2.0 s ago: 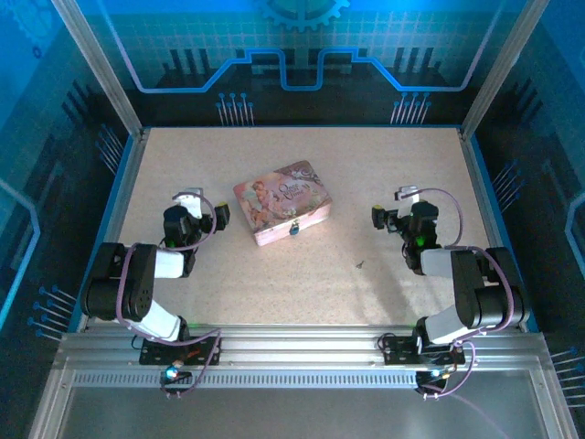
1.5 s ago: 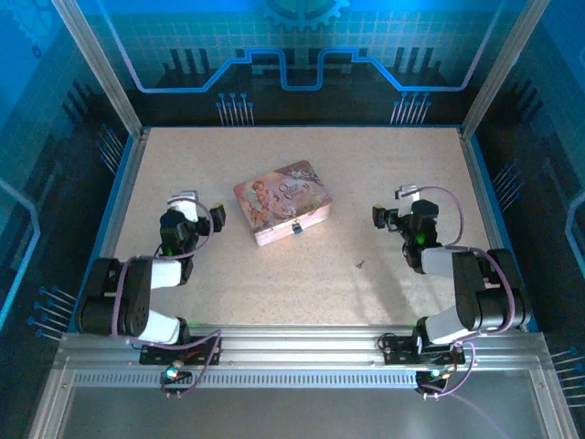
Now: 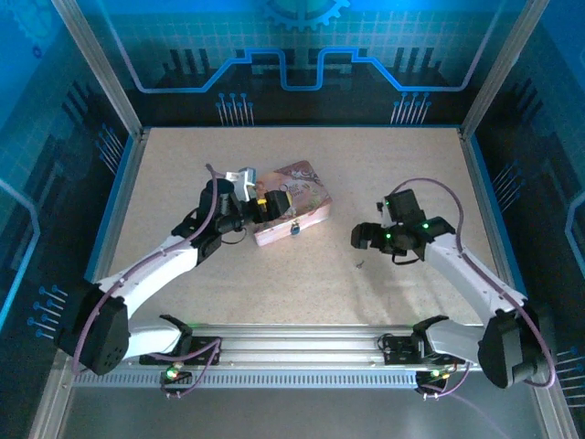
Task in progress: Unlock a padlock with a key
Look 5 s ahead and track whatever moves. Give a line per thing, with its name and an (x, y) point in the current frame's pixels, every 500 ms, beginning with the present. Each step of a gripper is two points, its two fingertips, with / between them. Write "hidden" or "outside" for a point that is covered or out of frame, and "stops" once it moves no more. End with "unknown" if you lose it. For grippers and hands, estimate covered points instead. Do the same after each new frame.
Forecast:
robot's left gripper: (266, 199)/(289, 195) (270, 194)/(292, 191) (270, 194)/(292, 191) (270, 195)/(292, 191) (270, 196)/(291, 192) (258, 195)/(280, 188) (255, 196)/(271, 187) (282, 189)/(295, 185) (311, 192)/(321, 190) (322, 196)/(328, 196) (326, 198)/(327, 198)
robot's right gripper: (358, 238)/(384, 244) (355, 262)/(373, 265) (358, 266)/(370, 267) (358, 266)/(368, 266) (362, 266)/(363, 266) (364, 257)/(365, 257) (349, 225)/(349, 224) (335, 212)/(336, 212) (328, 214)/(329, 214) stops

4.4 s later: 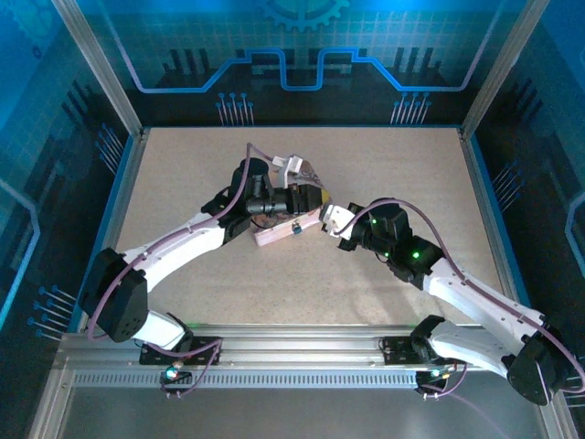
robot's left gripper: (321, 195)/(328, 194) (325, 198)/(328, 198) (323, 197)/(324, 197) (317, 186)/(318, 186) (315, 182)/(315, 182) (317, 178)/(318, 178) (319, 176)/(319, 177) (320, 175)/(320, 175) (320, 175)/(320, 175) (320, 175)/(320, 175) (313, 171)/(318, 173)
robot's right gripper: (326, 213)/(327, 213) (327, 212)/(327, 212) (325, 215)/(330, 206) (332, 210)/(350, 193) (350, 191)/(362, 185) (343, 194)/(347, 187) (327, 194)/(329, 187) (321, 195)/(322, 190) stops

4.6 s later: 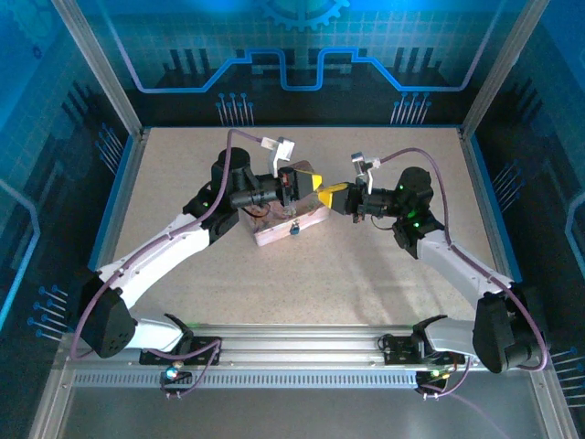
pink illustrated tin box: (283, 202) (283, 202) (283, 202) (283, 202) (287, 202) (293, 202) (303, 203) (307, 204) stops
small metal key: (319, 190) (325, 197) (330, 203) (334, 208) (335, 210) (335, 212) (337, 215) (335, 216) (327, 211) (324, 207) (324, 208)
robot's left gripper: (320, 175)/(320, 175) (307, 168)/(315, 172) (229, 184)/(254, 175) (219, 202)/(240, 189) (235, 197)/(250, 186) (250, 174)/(265, 163) (272, 166)/(287, 157) (271, 157)/(289, 151) (246, 167)/(266, 165) (268, 219)/(287, 221) (278, 225)/(297, 225)
robot's right gripper: (321, 192)/(321, 192) (324, 196)/(324, 195) (335, 204)/(335, 204) (340, 209)/(340, 209) (341, 211)/(341, 211) (340, 214)/(341, 214) (342, 218)/(343, 218) (343, 220)/(343, 220) (334, 213)/(334, 213) (328, 209)/(328, 209) (329, 213)/(329, 213)

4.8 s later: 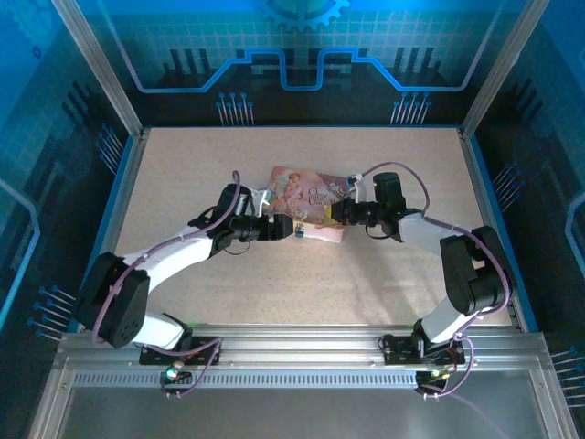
pink illustrated tin box: (307, 204) (310, 202) (313, 200) (316, 198) stops
robot's left gripper: (275, 224)/(294, 225) (283, 219)/(301, 218) (285, 212)/(303, 214) (288, 220)/(304, 224) (295, 223)/(309, 227) (299, 226)/(310, 229) (297, 224)/(309, 227) (297, 222)/(310, 226) (299, 222)/(311, 226) stops

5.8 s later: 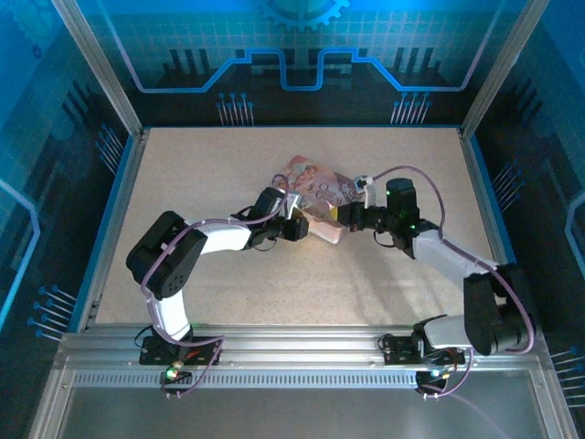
small metal key: (328, 209) (325, 236) (324, 237) (323, 237) (321, 236) (318, 231) (317, 228) stops
robot's right gripper: (334, 210)/(334, 210) (330, 236)/(330, 236) (335, 230)/(335, 230) (333, 225)/(333, 225) (323, 241)/(323, 241) (320, 234)/(321, 234) (319, 230)/(320, 230) stops

